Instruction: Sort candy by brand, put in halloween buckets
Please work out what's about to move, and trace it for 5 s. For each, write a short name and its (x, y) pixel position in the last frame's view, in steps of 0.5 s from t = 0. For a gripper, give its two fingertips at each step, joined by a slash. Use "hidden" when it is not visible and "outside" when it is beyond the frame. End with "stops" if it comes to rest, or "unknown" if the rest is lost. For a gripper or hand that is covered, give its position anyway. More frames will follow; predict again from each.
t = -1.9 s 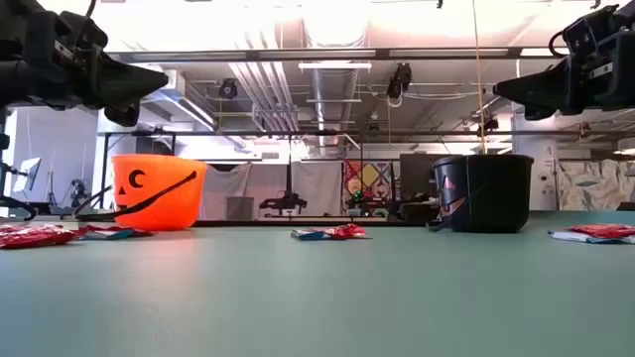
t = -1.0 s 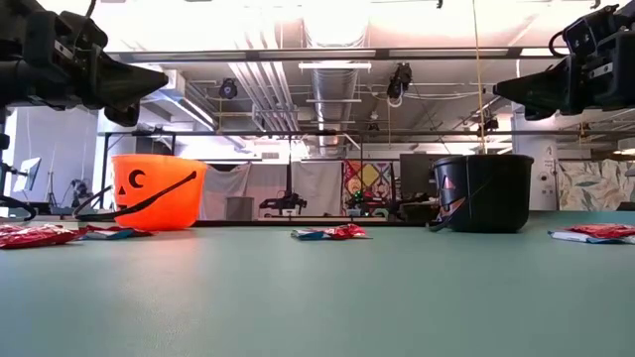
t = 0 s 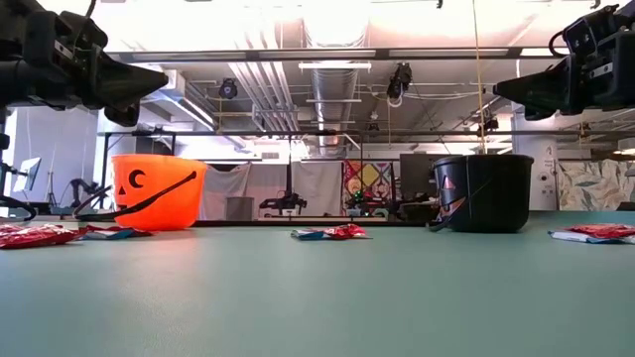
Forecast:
red candy packet: (340, 231) (340, 231) (340, 231) (340, 231) (340, 231) (340, 231) (331, 230) (327, 231) (325, 228) (334, 199) (382, 147)
robot's right gripper: (497, 98)/(497, 98) (497, 98)/(497, 98) (489, 99)/(489, 99) (469, 99)/(469, 99) (433, 143)/(431, 154) (362, 199)/(367, 198) (342, 216)/(349, 210) (325, 203)/(338, 201) (335, 245)/(345, 241) (345, 212)/(346, 211) (394, 140)/(395, 140)

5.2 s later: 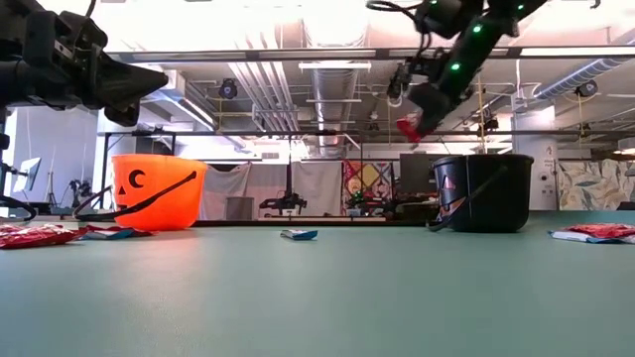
red candy packet: (604, 230) (604, 230) (604, 230) (604, 230) (604, 230) (604, 230) (607, 230) (620, 232) (568, 204) hidden hidden
blue and white candy bar: (582, 237) (582, 237) (582, 237) (582, 237) (582, 237) (582, 237) (581, 237) (573, 238) (564, 237) stops
robot's right gripper: (424, 127)/(425, 126) (479, 165)/(481, 164) (478, 192)/(480, 192) (471, 178)/(482, 178) (458, 117)/(480, 122) (500, 102)/(523, 109) (577, 202)/(610, 194) (602, 228)/(621, 218) (565, 202)/(565, 202) (481, 126)/(482, 126) (483, 150)/(484, 150)

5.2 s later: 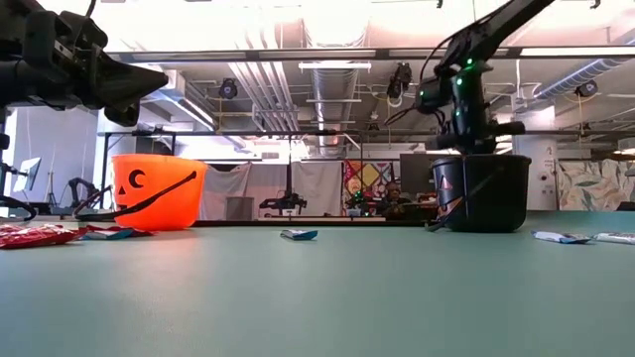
red candy packet: hidden hidden hidden hidden hidden hidden (543, 130) (489, 137) hidden hidden hidden
robot's right gripper: (481, 171)/(481, 171) (458, 138)/(478, 136) (489, 65)/(519, 86) outside outside outside (540, 131)/(543, 131) (466, 123)/(469, 123) (472, 169)/(475, 168) (458, 135)/(477, 132) (527, 47)/(554, 72)

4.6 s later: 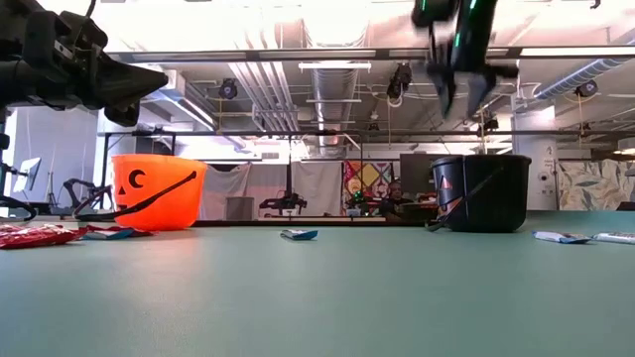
red candy packet: hidden hidden hidden hidden hidden (482, 82) (443, 124) hidden hidden hidden hidden
robot's right gripper: (447, 113)/(467, 112) (628, 60)/outside outside outside outside (435, 78)/(442, 82) (465, 133)/(470, 131) (478, 168)/(486, 166) (449, 118)/(466, 119) outside outside

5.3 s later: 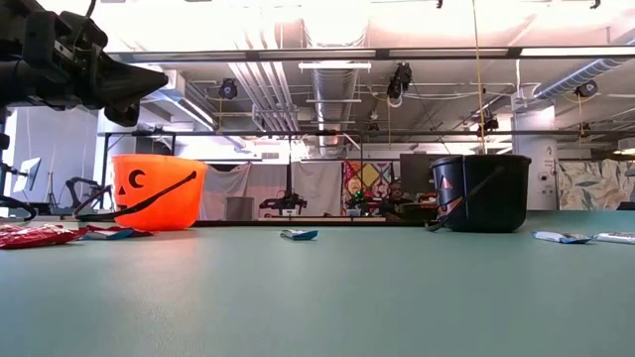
red candy packet: hidden hidden hidden hidden (519, 86) (489, 113) (464, 143) hidden hidden hidden hidden
robot's right gripper: outside outside outside outside outside (493, 125)/(498, 126) (450, 126)/(454, 126) (471, 176)/(478, 175) (432, 139)/(454, 138) (331, 94)/(349, 103) (271, 71)/(285, 82)

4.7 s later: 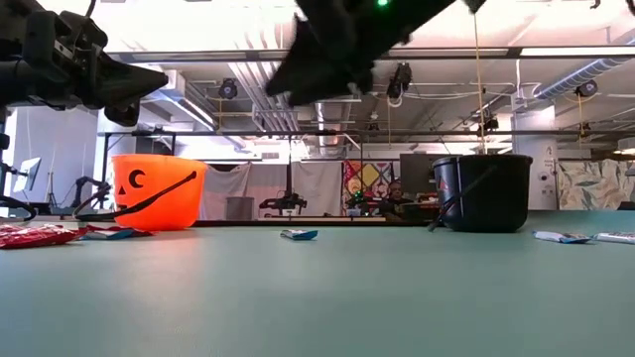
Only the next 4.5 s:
robot's left gripper: (167, 81)/(167, 81) (162, 51)/(162, 51) (159, 12)/(159, 12) (185, 24)/(185, 24) outside outside outside outside (133, 201)/(133, 201) (150, 131)/(150, 131)
robot's right gripper: (281, 92)/(298, 101) (295, 51)/(305, 76) outside outside outside outside outside outside outside outside

